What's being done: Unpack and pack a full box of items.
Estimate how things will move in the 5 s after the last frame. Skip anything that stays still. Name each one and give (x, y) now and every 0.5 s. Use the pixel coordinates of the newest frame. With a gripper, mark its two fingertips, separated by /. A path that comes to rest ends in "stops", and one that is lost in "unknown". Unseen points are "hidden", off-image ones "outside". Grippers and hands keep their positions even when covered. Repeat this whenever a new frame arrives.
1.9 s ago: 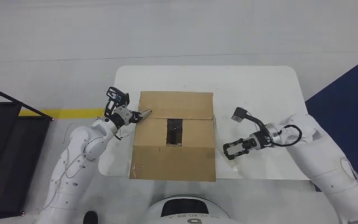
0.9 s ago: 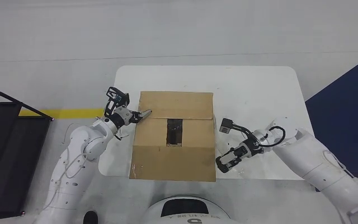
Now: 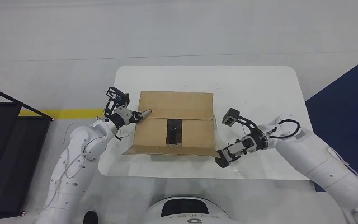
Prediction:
clear packing tape strip: (225, 148) (225, 148) (225, 148) (225, 148) (225, 148) (225, 148) (225, 148) (225, 148) (224, 139) (223, 128) (222, 118)
robot's left gripper: (127, 95)/(152, 111) (127, 95)/(152, 111) (113, 86)/(140, 100) (123, 94)/(149, 113) (131, 97)/(156, 116) stops
robot's right gripper: (229, 150)/(215, 161) (235, 123)/(215, 141) (225, 119)/(209, 133) (216, 109)/(206, 122) (236, 106)/(218, 115) (247, 105)/(227, 112) (235, 124)/(230, 117) (227, 127)/(233, 118) (210, 141)/(227, 125) (208, 132)/(229, 118) (205, 123)/(229, 114)

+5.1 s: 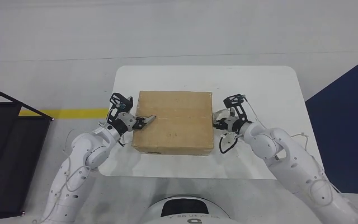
clear packing tape strip: (222, 116) (219, 105) (215, 109) (193, 115) (188, 116) stops
robot's left gripper: (130, 98)/(156, 117) (130, 98)/(156, 117) (130, 98)/(156, 117) (130, 98)/(156, 117) (130, 98)/(156, 117) (130, 98)/(156, 117) (130, 98)/(156, 117) (125, 93)/(152, 111) stops
robot's right gripper: (205, 120)/(228, 112) (210, 111)/(233, 104) (204, 111)/(228, 102) (178, 120)/(206, 104) (159, 112)/(190, 94) (174, 115)/(197, 98) (186, 120)/(199, 107) (205, 116)/(207, 117) (200, 114)/(203, 116) (193, 113)/(196, 116) (204, 115)/(203, 121)

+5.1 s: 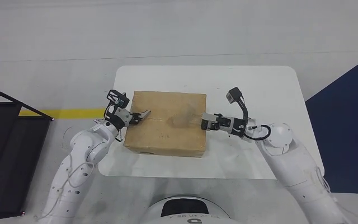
brown cardboard box: (167, 124) (167, 124) (167, 124) (167, 124) (168, 124) (168, 124) (174, 125) (178, 125) stops
robot's left gripper: (124, 94)/(151, 112) (123, 95)/(150, 112) (121, 91)/(149, 109) (89, 95)/(120, 106) (103, 102)/(130, 114) (109, 99)/(136, 112) (116, 99)/(143, 114) (119, 97)/(146, 113) (119, 97)/(146, 113) (110, 90)/(140, 106) (130, 92)/(157, 116)
robot's right gripper: (201, 115)/(200, 121) (204, 109)/(201, 117) (197, 107)/(196, 117) (189, 108)/(191, 118) (185, 108)/(188, 118) (183, 109)/(187, 120) (181, 109)/(185, 120) (177, 108)/(182, 119) (178, 107)/(182, 117) (199, 107)/(198, 118) (200, 107)/(198, 118)

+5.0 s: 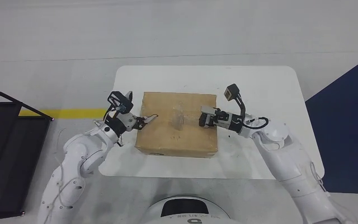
robot's left gripper: (130, 92)/(157, 116) (153, 102)/(174, 131) (161, 104)/(179, 135) (146, 90)/(169, 118) (140, 88)/(165, 115) (163, 103)/(181, 134) (156, 97)/(175, 127) (145, 84)/(166, 113) (128, 71)/(154, 99) (154, 94)/(175, 126) (141, 88)/(162, 116)

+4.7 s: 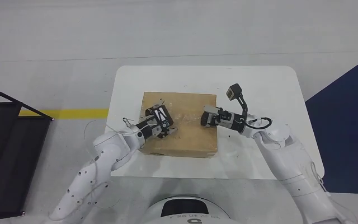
brown cardboard box: (178, 125) (178, 125) (178, 125) (178, 125) (178, 125) (178, 125) (179, 124) (179, 123) (182, 124) (195, 129) (195, 129)
clear packing tape strip: (183, 116) (182, 115) (181, 115) (181, 115) (181, 115) (181, 115) (182, 115) (183, 114) (186, 115) (201, 120) (201, 120)
robot's left gripper: (160, 98)/(177, 129) (121, 79)/(148, 105) (118, 86)/(146, 106) (140, 101)/(148, 106) (134, 99)/(153, 113) (127, 106)/(149, 122) (134, 100)/(157, 118) (141, 92)/(164, 110) (150, 89)/(170, 102) (161, 98)/(178, 110) (155, 99)/(172, 111)

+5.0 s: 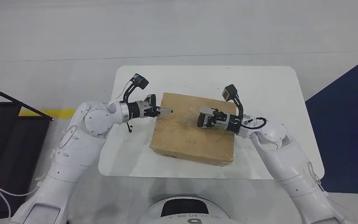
clear packing tape strip: (201, 120) (198, 124) (195, 127) (194, 129) (198, 128) (198, 128) (200, 125) (200, 123) (200, 124) stops
robot's left gripper: (155, 99)/(172, 111) (145, 99)/(160, 109) (139, 99)/(152, 109) (160, 112)/(175, 134) (166, 103)/(185, 130) (168, 102)/(187, 130) (168, 96)/(186, 125) (151, 70)/(177, 97) (169, 97)/(185, 129) (176, 87)/(191, 120) (163, 73)/(184, 105)
robot's right gripper: (198, 108)/(197, 119) (184, 107)/(182, 117) (186, 114)/(177, 124) (215, 113)/(202, 119) (222, 115)/(209, 120) (225, 115)/(211, 121) (226, 117)/(212, 123) (228, 118)/(213, 124) (229, 118)/(213, 124) (232, 122)/(215, 126) (232, 122)/(215, 126)

